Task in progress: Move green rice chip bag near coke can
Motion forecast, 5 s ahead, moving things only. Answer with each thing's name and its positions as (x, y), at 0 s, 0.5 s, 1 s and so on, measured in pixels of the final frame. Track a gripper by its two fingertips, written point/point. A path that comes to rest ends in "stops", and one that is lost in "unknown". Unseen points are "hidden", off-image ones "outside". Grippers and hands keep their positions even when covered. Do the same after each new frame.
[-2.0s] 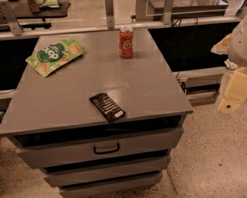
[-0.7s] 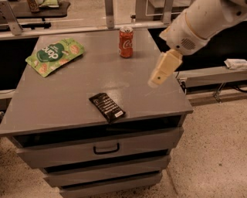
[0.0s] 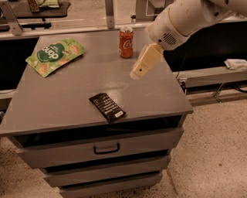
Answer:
green rice chip bag: (55, 56) (55, 56) (55, 56) (55, 56) (55, 56) (55, 57) (54, 57) (48, 58) (44, 59) (49, 57) (55, 56)
robot gripper: (134, 77)/(135, 69) (121, 72)/(123, 65) (96, 65)/(99, 58) (76, 62)/(80, 56) (66, 61)/(70, 57) (59, 62)/(64, 59) (56, 64)/(60, 61) (57, 60)/(59, 60) (60, 56)/(62, 57) (66, 49)/(68, 50) (71, 44)/(73, 45)

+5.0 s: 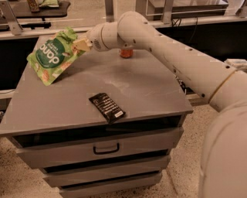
green rice chip bag: (55, 56) (66, 61) (79, 66) (94, 70) (108, 75) (121, 71) (134, 67) (139, 64) stops
robot gripper: (71, 44)/(73, 45) (82, 47)/(84, 49) (96, 53)/(97, 54) (110, 59)/(112, 61) (125, 66)/(126, 67) (139, 64)/(140, 66) (152, 63)/(153, 64) (157, 61)/(158, 62) (158, 60)/(159, 62) (156, 59)/(158, 62) (151, 61)/(154, 62)

